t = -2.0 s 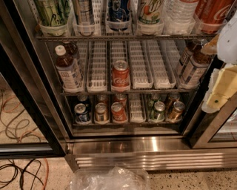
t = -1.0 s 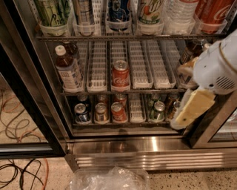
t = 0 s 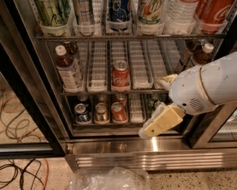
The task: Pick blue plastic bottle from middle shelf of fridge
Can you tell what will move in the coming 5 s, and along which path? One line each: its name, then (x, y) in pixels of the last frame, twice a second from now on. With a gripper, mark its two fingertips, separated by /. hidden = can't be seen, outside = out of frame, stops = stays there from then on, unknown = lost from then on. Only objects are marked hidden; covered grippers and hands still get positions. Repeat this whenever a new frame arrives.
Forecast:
robot gripper with yellow fingers: (141, 134)/(156, 81) (123, 148)/(146, 99) (117, 135)/(149, 99) (117, 118)/(154, 92) (115, 118)/(153, 91) (111, 119)/(151, 90) (104, 125)/(145, 88) (100, 125)/(140, 86) (87, 122)/(127, 81) (71, 115)/(110, 74) (63, 111)/(103, 72)

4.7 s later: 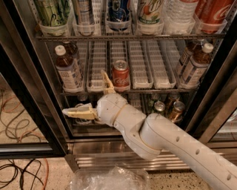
robot gripper with yellow fingers: (63, 111)/(103, 71) (62, 111)/(103, 72) (60, 107)/(103, 72) (65, 103)/(106, 70) (62, 98)/(101, 66) (59, 96)/(98, 64) (60, 91)/(92, 64) (62, 86)/(87, 65) (63, 85)/(86, 65) (64, 82)/(84, 66) (62, 82)/(83, 64)

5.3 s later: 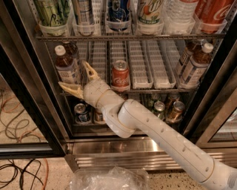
second tea bottle with blue label: (73, 59) (72, 59) (71, 59) (69, 59) (68, 59) (66, 59) (63, 59) (63, 59) (62, 61) (62, 62) (62, 64)
robot gripper with yellow fingers: (59, 83)/(84, 62) (58, 81)/(82, 61) (57, 78)/(80, 60) (56, 77)/(79, 59) (56, 76)/(79, 59) (57, 74)/(78, 59) (59, 73)/(78, 61) (58, 72)/(78, 61) (56, 71)/(77, 59) (54, 71)/(75, 57) (57, 75)/(78, 61)

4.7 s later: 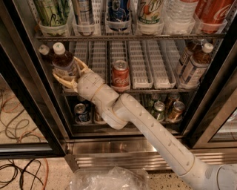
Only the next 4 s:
tea bottle with blue label and white cap: (66, 67) (72, 73) (78, 80) (79, 82) (77, 83) (74, 84) (74, 85) (72, 87) (68, 94)
robot gripper with yellow fingers: (53, 72)/(74, 57) (59, 77)/(80, 63) (66, 82)/(84, 68) (65, 86)/(85, 70) (63, 88)/(83, 71) (61, 90)/(81, 73) (60, 92)/(81, 75) (59, 95)/(78, 76) (55, 105)/(69, 81)

